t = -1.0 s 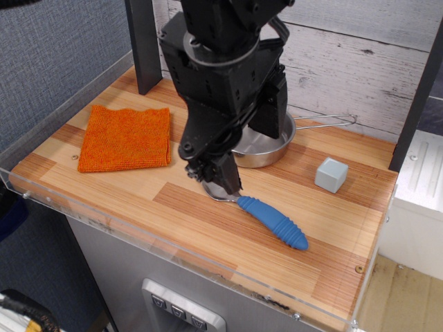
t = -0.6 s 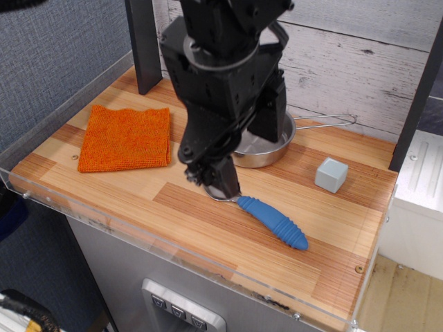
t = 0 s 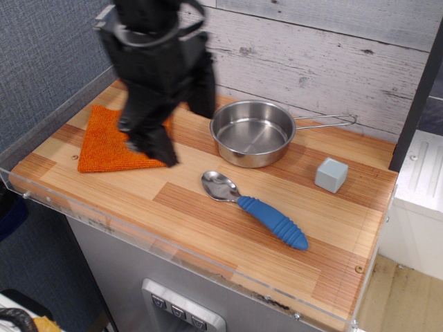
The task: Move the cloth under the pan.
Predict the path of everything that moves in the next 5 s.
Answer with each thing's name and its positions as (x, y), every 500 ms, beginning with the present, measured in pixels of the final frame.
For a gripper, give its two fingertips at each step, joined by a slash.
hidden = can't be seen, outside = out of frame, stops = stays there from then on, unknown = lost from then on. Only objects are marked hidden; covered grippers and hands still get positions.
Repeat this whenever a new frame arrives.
orange cloth: (127, 139) (127, 139) (127, 139) (127, 139) (127, 139) (127, 140) (132, 145) (150, 155) (174, 165) (205, 180) (234, 196)
steel pan: (254, 133) (254, 133) (254, 133) (254, 133) (254, 133) (254, 133) (254, 133) (254, 133) (257, 133) (282, 140) (299, 148)
blue-handled spoon: (256, 211) (256, 211) (256, 211) (256, 211) (256, 211) (256, 211) (256, 211) (257, 210) (261, 208) (290, 221) (321, 239)
black robot gripper: (170, 165)/(206, 116) (140, 141)/(169, 100) (122, 127)/(146, 91) (112, 143)/(136, 111) (111, 158)/(133, 127) (115, 162)/(136, 132) (120, 170)/(141, 138) (137, 181)/(160, 149) (164, 191)/(187, 158) (201, 210)/(226, 176) (233, 229)/(260, 194)

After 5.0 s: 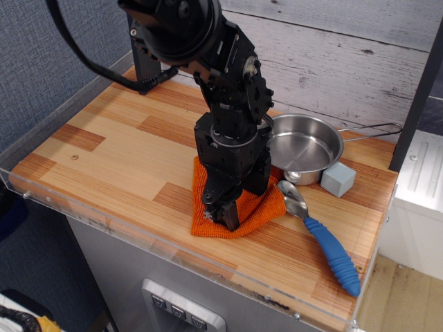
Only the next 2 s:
orange cloth: (234, 196) (233, 206) (229, 201) (227, 203) (226, 205)
black robot gripper: (233, 229)/(260, 194) (222, 230)/(247, 192) (219, 213)/(241, 172) (225, 181)/(247, 135) (230, 149)/(253, 99)

